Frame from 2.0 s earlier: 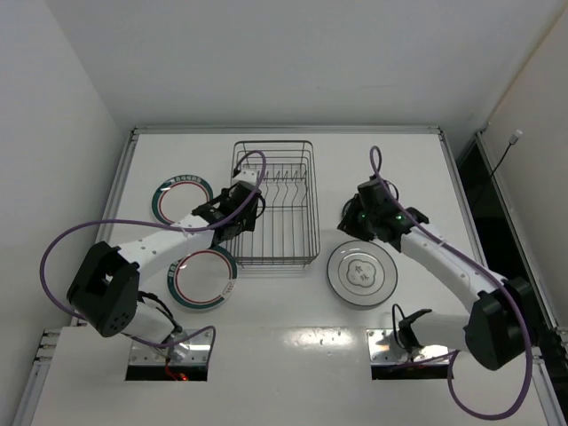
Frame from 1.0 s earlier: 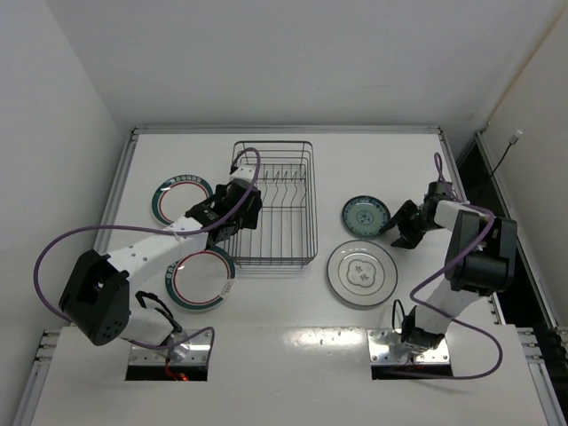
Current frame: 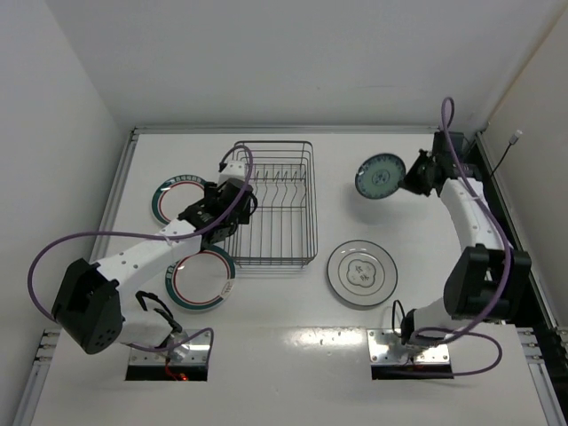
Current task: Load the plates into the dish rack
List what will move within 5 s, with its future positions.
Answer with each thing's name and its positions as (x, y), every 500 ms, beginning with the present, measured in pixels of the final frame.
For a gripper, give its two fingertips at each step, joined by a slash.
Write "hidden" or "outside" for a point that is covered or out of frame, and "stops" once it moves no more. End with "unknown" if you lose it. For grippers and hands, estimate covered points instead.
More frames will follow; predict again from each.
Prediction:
small blue-green patterned plate: (380, 176) (338, 161) (315, 165) (307, 169) (304, 172) (306, 170) (301, 177) (298, 183) stops
white plate with thin dark rim: (362, 272) (362, 272) (362, 272) (362, 272) (362, 272) (362, 272) (362, 272) (362, 272) (362, 272) (360, 270) (390, 228)
robot's left gripper: (220, 207)/(239, 208) (210, 206)/(229, 206) stops
robot's right gripper: (400, 184)/(400, 184) (358, 145)/(358, 145) (337, 170)/(337, 170) (318, 168)/(318, 168) (323, 166)/(323, 166) (325, 164)/(325, 164) (314, 171)/(315, 171) (342, 183)/(351, 184) (396, 257)/(418, 276) (386, 275)/(392, 283) (407, 244)/(407, 244)

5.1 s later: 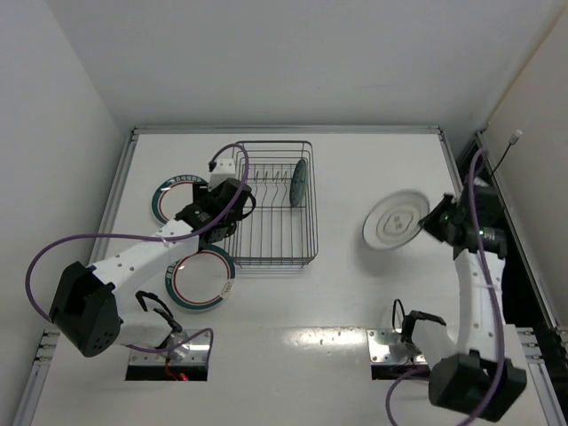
white plate with thin dark rim: (396, 219) (323, 149) (296, 162) (291, 172) stops
plate with green and red rim: (183, 201) (183, 201) (183, 201) (183, 201) (183, 201) (183, 201) (181, 200) (174, 200) (173, 196) (205, 165) (261, 127)
robot's left gripper: (206, 205)/(227, 205) (204, 205)/(225, 204) (203, 205)/(225, 204) (204, 205)/(225, 204) (193, 208)/(223, 205) (175, 205)/(202, 199) (193, 209)/(217, 207) (193, 208)/(201, 207) (187, 206)/(188, 206) (199, 134)/(199, 134) (260, 111)/(260, 111)
robot's right gripper: (419, 222)/(419, 222) (357, 137)/(357, 137) (321, 152)/(321, 152) (303, 155)/(303, 155) (295, 174)/(305, 173) (348, 151)/(370, 158) (341, 165)/(363, 171) (354, 162)/(375, 170) (359, 163)/(380, 170) (361, 170)/(382, 178) (370, 179)/(390, 188)

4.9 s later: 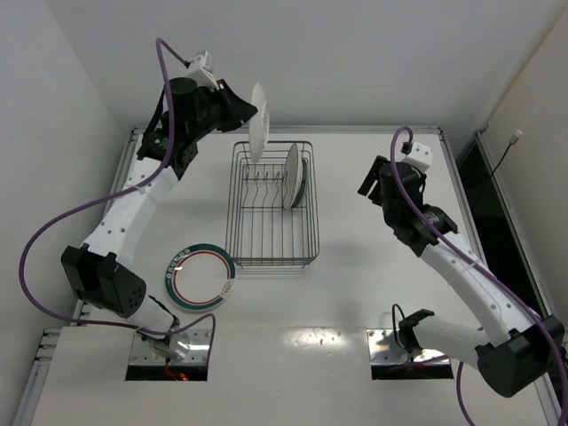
plate with green and red rim: (258, 122) (273, 148) (275, 162) (274, 173) (281, 177) stops
plate with green and red rim: (201, 277) (201, 277) (201, 277) (201, 277) (201, 277) (201, 277) (201, 277) (200, 274) (195, 232) stops
robot's left gripper: (256, 108)/(256, 108) (271, 133)/(271, 133) (270, 146)/(270, 146) (272, 158)/(272, 158) (282, 163)/(297, 160) (192, 189)/(216, 177) (198, 261)/(198, 261) (200, 255)/(200, 255) (186, 211)/(186, 211) (199, 203)/(204, 200) (203, 231)/(203, 231)
robot's right gripper: (368, 179)/(388, 187) (378, 181)/(398, 190) (380, 183)/(399, 193) (380, 182)/(399, 192) (380, 182)/(399, 192) (380, 181)/(398, 191) (377, 183)/(396, 192) (382, 182)/(401, 192) stops

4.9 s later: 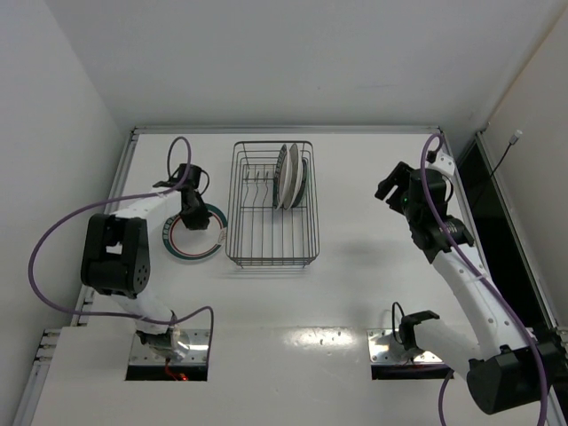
plate with green and red rim: (195, 232) (195, 232) (187, 229) (183, 228) (182, 228) (176, 233) (195, 189) (239, 150) (268, 160) (273, 168) (271, 176)
robot's left gripper: (206, 227)/(206, 227) (182, 226)/(182, 226) (164, 218)/(164, 218) (206, 200)/(220, 196) (207, 228)/(222, 226) (207, 231)/(207, 231) (210, 186)/(210, 186) (243, 129)/(243, 129) (271, 147)/(271, 147) (272, 150)/(272, 150) (272, 160)/(272, 160)

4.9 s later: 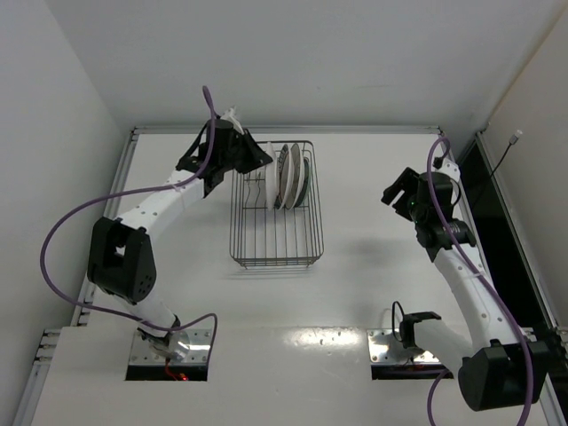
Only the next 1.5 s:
robot's left gripper: (272, 159)/(272, 159) (268, 162)/(275, 160) (248, 151)/(278, 150) (177, 198)/(212, 192)

